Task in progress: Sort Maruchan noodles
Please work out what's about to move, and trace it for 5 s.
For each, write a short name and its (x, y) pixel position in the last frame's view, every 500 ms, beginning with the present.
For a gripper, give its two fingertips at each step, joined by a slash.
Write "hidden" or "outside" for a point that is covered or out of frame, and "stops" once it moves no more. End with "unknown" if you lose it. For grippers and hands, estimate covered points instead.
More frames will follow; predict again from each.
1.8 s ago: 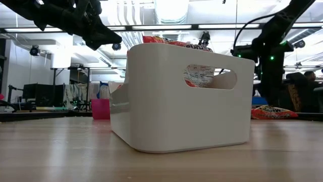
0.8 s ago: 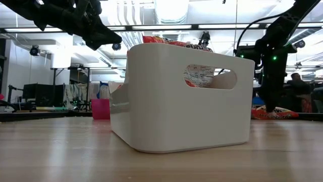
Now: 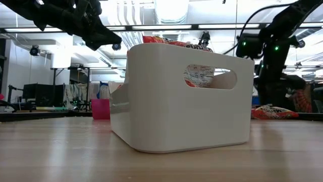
red Maruchan ramen packet: (273, 113) (273, 113) (273, 113) (273, 114) (274, 114) (272, 116) (272, 116) (270, 115) (250, 97) (230, 78) (210, 49)
robot's right gripper: (262, 103)/(262, 103) (242, 92)/(242, 92) (262, 97)/(263, 97) (278, 116)/(278, 116) (277, 117)/(278, 117) (241, 83)/(243, 84) (241, 89)/(256, 95) (242, 112)/(255, 114) (240, 116)/(247, 117) (229, 101)/(229, 101) (202, 39)/(202, 39)

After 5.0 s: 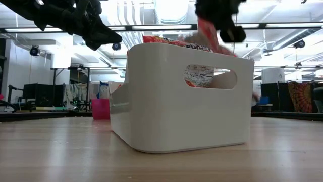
red Maruchan ramen packet: (210, 49) (220, 3) (220, 11) (196, 20) (191, 27) (192, 34) (191, 39) (187, 43) (185, 45) (185, 46) (191, 47)
red Maruchan ramen packet: (178, 66) (178, 66) (178, 66) (178, 66) (180, 67) (181, 69) (180, 71) (177, 72) (176, 73) (173, 74) (171, 75)
robot's left gripper: (120, 40)/(120, 39) (120, 40)/(120, 39) (119, 41)/(119, 39) (112, 50)/(111, 48) (112, 68)/(111, 66) (124, 87)/(124, 87) (128, 94)/(127, 94) (128, 92)/(127, 92) (128, 92)/(127, 91) (128, 91)/(128, 90) (128, 88)/(128, 87)
robot's right gripper: (202, 39)/(202, 39) outside outside outside (172, 6)/(172, 7) (178, 3)/(178, 3) (170, 40)/(170, 40) (165, 41)/(170, 45) (165, 5)/(172, 15) (161, 64)/(161, 64) (161, 52)/(161, 52)

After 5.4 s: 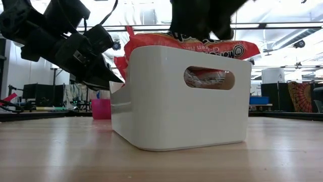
blue and white ramen packet: hidden hidden hidden hidden hidden hidden hidden hidden (50, 66) (76, 71) (101, 76)
robot's left gripper: (127, 89)/(127, 88) (127, 81)/(126, 80) (119, 63)/(118, 61) (23, 89)/(20, 87) outside outside outside outside (58, 42)/(58, 42) (103, 37)/(103, 37) (108, 58)/(108, 58)
robot's right gripper: (162, 56)/(162, 56) (165, 31)/(165, 31) (191, 16)/(191, 16) (206, 4)/(206, 4) (224, 15)/(224, 15) (227, 13)/(227, 13) (227, 13)/(227, 13) (227, 13)/(227, 13) (227, 13)/(227, 13) (226, 12)/(226, 12) (225, 10)/(225, 10)

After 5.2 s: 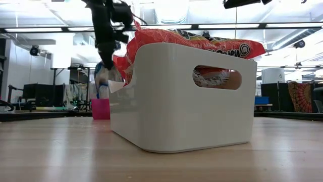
blue and white ramen packet: (111, 78) (113, 86) (115, 91) stops
robot's left gripper: (107, 66)/(107, 66) (117, 85)/(117, 85) (112, 79)/(112, 80) (116, 68)/(116, 68) (115, 85)/(115, 85) (110, 57)/(111, 57) (105, 39)/(105, 38) (94, 45)/(94, 45) (89, 49)/(89, 49) (86, 55)/(86, 54) (87, 49)/(86, 47)
robot's right gripper: (225, 8)/(225, 8) (225, 6)/(225, 6) (225, 7)/(225, 7) (225, 8)/(225, 8) (225, 8)/(225, 8) (226, 11)/(226, 11) (211, 16)/(211, 16) (229, 27)/(229, 27) (249, 20)/(249, 20) (252, 37)/(252, 37) (251, 49)/(251, 49)

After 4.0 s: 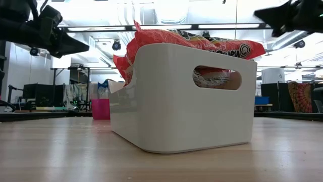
robot's left gripper: (89, 49)/(89, 49) (86, 55)/(86, 54) (87, 49)/(86, 47) (88, 54)/(87, 52) stops
robot's right gripper: (249, 20)/(249, 20) (252, 37)/(252, 37) (251, 49)/(251, 49) stops

